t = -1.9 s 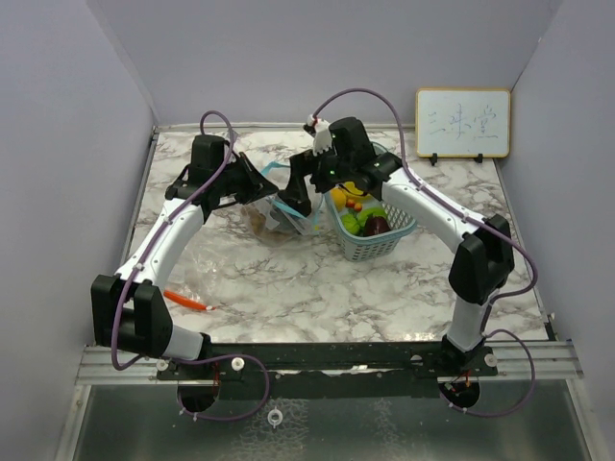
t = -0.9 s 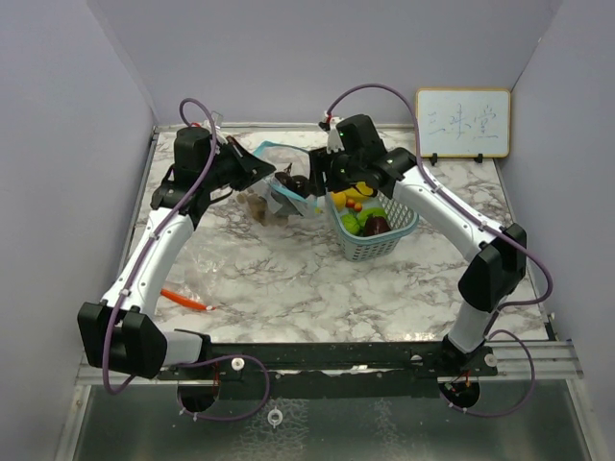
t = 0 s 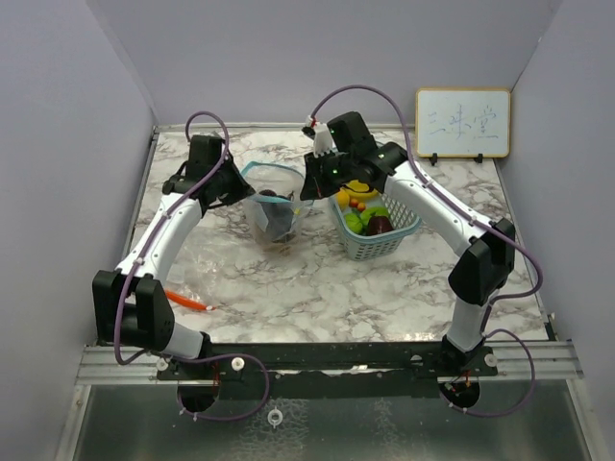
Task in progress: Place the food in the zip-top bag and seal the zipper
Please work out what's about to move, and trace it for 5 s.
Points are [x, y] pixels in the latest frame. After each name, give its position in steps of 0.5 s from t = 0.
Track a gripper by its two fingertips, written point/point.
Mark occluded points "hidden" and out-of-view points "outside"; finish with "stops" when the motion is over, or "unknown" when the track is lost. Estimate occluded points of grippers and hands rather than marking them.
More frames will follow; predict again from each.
clear bag with blue zipper: [276, 205] [280, 205] [281, 204] [281, 204] [281, 204] [281, 204] [281, 203] [283, 200] [288, 194] [291, 194] [294, 202]
green star fruit: [374, 215] [374, 215] [374, 215] [368, 218] [351, 198] [331, 171] [300, 157] [291, 179] [300, 192] [306, 203] [308, 212]
dark grape bunch: [277, 214] [284, 214] [283, 213] [283, 213] [283, 213] [283, 213] [283, 212] [285, 205] [289, 197] [292, 198] [293, 215]
tan longan bunch: [275, 237] [280, 238] [278, 235] [278, 235] [278, 235] [278, 235] [277, 234] [275, 229] [277, 220] [280, 219] [284, 233]
robot's left gripper: [253, 190]/[253, 190] [259, 189]/[259, 189] [262, 185]/[262, 185] [260, 186]/[260, 186] [259, 186]/[259, 186] [261, 187]/[261, 187] [265, 185]/[265, 185] [270, 180]/[270, 180] [282, 173]/[282, 173] stops
robot's right gripper: [302, 196]/[303, 196] [323, 176]/[353, 164] [352, 198]/[379, 193] [354, 216]/[377, 212] [368, 213]/[371, 213] [362, 172]/[366, 171] [293, 167]/[295, 165] [288, 190]/[306, 177] [300, 190]/[319, 165] [295, 219]/[310, 196] [301, 213]/[302, 212]

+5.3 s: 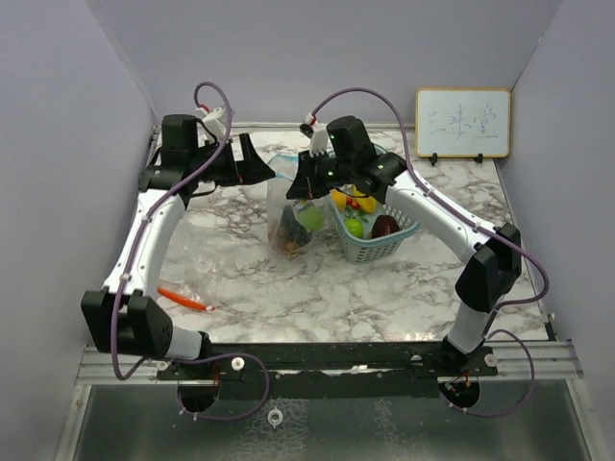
clear bag with blue zipper: [296, 207] [290, 198] [287, 193] [286, 191] [284, 190] [280, 199] [274, 217] [280, 223] stops
green star fruit: [309, 217] [296, 215] [288, 209] [284, 205] [283, 202] [285, 206] [290, 217] [302, 224] stops
dark grape bunch: [293, 226] [284, 215] [282, 207] [281, 203] [279, 202] [276, 210] [272, 225] [276, 227] stops
tan longan bunch: [286, 241] [272, 231] [268, 223] [265, 220] [262, 220] [257, 228] [250, 242] [258, 242] stops
robot's left gripper: [251, 174]/[274, 173] [245, 188]/[265, 196] [251, 192]/[265, 199] [266, 184]/[282, 193] [265, 187]/[269, 189] [269, 193]/[269, 193] [265, 190]/[265, 190] [273, 198]/[273, 198] stops
robot's right gripper: [287, 196]/[288, 195] [266, 182]/[267, 182] [260, 178]/[261, 178] [257, 178]/[258, 178] [257, 177]/[258, 177] [269, 162]/[276, 163] [289, 158]/[295, 146] [281, 181]/[279, 164] [282, 196]/[280, 184] [275, 193]/[274, 186] [276, 190]/[276, 184]

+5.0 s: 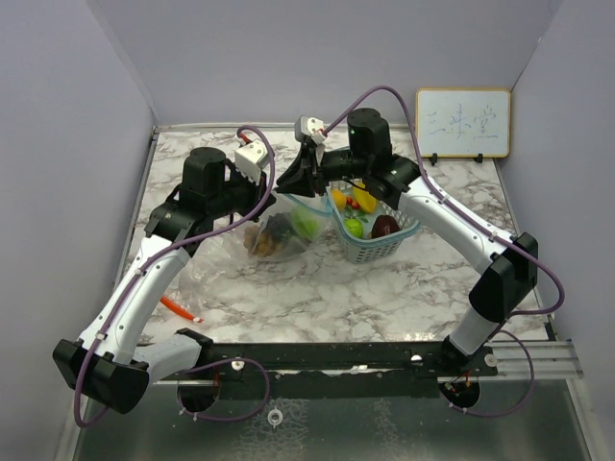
clear bag with blue zipper: [281, 226] [274, 228] [267, 230] [272, 230] [277, 229] [259, 221] [272, 224] stops
green star fruit: [304, 224] [297, 222] [290, 220] [296, 222] [303, 224] [276, 210] [292, 214] [298, 216] [299, 218] [296, 219] [293, 220]
dark grape bunch: [279, 227] [274, 230] [269, 233] [274, 231] [279, 229] [260, 223] [272, 228] [277, 229] [277, 229] [275, 230] [273, 232]
tan longan bunch: [259, 241] [256, 246] [253, 251] [257, 247] [260, 243] [244, 244] [258, 249] [261, 249] [260, 247] [258, 249] [256, 252]
robot's left gripper: [277, 198]/[277, 198] [277, 198]/[277, 198] [267, 197]/[267, 197] [273, 191]/[276, 194] [279, 193]/[279, 193] [256, 190]/[256, 190] [262, 193]/[262, 193] [269, 196]/[269, 196] stops
robot's right gripper: [276, 190]/[276, 184] [277, 191]/[277, 187] [279, 189]/[279, 187] [277, 183]/[277, 180] [278, 188]/[278, 186] [289, 195]/[289, 194] [276, 182]/[277, 165] [265, 194]/[262, 182] [264, 193]/[264, 191] [269, 188]/[268, 186] [279, 173]/[280, 167]

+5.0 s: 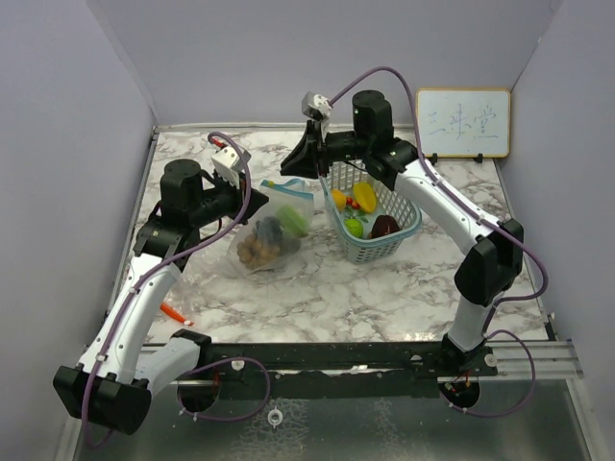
clear bag with blue zipper: [273, 227] [274, 227] [274, 227] [274, 228] [272, 227] [271, 223] [263, 214] [226, 209] [185, 205] [160, 207] [159, 210]
clear bag with orange zipper: [183, 279] [183, 279] [183, 279] [183, 279] [183, 279] [183, 279] [183, 279] [174, 285] [163, 293] stops
dark grape bunch: [273, 232] [274, 232] [274, 231] [274, 231] [272, 231] [269, 229] [259, 217] hidden hidden [191, 217] [184, 214]
tan longan bunch: [256, 252] [257, 251] [258, 251] [257, 249] [255, 250] [252, 244] [246, 234] [224, 229] [199, 225] [171, 229] [166, 229]
robot's left gripper: [269, 197]/[269, 197] [269, 197]/[269, 197] [269, 197]/[269, 197] [270, 196]/[270, 196] [267, 195]/[267, 195] [255, 189]/[255, 189] [225, 180]/[225, 180] [212, 173]/[212, 173] [173, 168]/[209, 157] [133, 161]/[172, 142] [95, 188]/[131, 162]
robot's right gripper: [279, 173]/[279, 168] [277, 183]/[275, 170] [273, 192]/[271, 181] [268, 191]/[267, 188] [274, 190]/[274, 188] [283, 192]/[283, 190] [308, 190]/[309, 188] [318, 173]/[326, 166] [292, 183]/[308, 168] [226, 262]/[238, 248] [189, 289]/[201, 275]

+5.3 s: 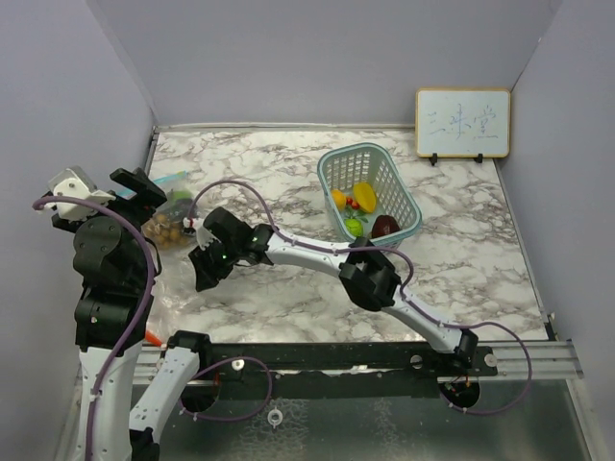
clear bag with orange zipper: [163, 293] [224, 245] [279, 171] [283, 165] [286, 165] [294, 168] [302, 164] [300, 154] [284, 157] [274, 155] [265, 171]
tan longan bunch: [163, 230] [165, 231] [163, 232] hidden [148, 229] [148, 229] [148, 229] [148, 229] [148, 229] [148, 229] hidden
robot's left gripper: [104, 192]/[140, 168] [131, 175]/[155, 163] [193, 178]/[204, 172] [211, 194]/[218, 181] [231, 172]/[236, 158] [252, 167]/[254, 164] [245, 180]/[259, 174] [261, 199]/[260, 180] [262, 173]/[249, 154] [255, 166]/[255, 166] [242, 160]/[242, 160]
robot's right gripper: [197, 290]/[204, 282] [283, 208]/[284, 208] [299, 175]/[299, 175] [318, 161]/[317, 162] [320, 162]/[319, 162] [320, 160]/[319, 160] [322, 148]/[321, 148] [324, 139]/[323, 138] [303, 160]/[301, 159] [305, 172]/[302, 168] [315, 157]/[325, 149]

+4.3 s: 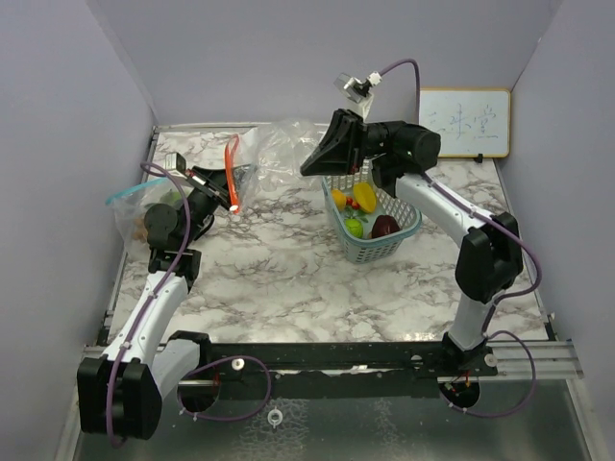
clear bag with orange zipper: [275, 158] [273, 150] [252, 204] [260, 203] [266, 202] [260, 191] [266, 206] [259, 199] [250, 187] stops
robot's left gripper: [255, 163]/[255, 163] [251, 155]/[251, 155] [242, 196]/[242, 196] [255, 199]/[255, 199] [262, 193]/[262, 193] [247, 194]/[248, 194] [217, 187]/[218, 187] [229, 189]/[229, 189] [229, 183]/[229, 183] [235, 183]/[235, 183] [237, 179]/[237, 179]
robot's right gripper: [302, 172]/[300, 171] [309, 143]/[315, 136] [295, 169]/[307, 159] [260, 178]/[273, 173] [247, 171]/[261, 167] [284, 176]/[286, 175] [307, 196]/[308, 195] [279, 183]/[294, 176] [343, 169]/[372, 165] [345, 191]/[372, 186] [351, 193]/[370, 190]

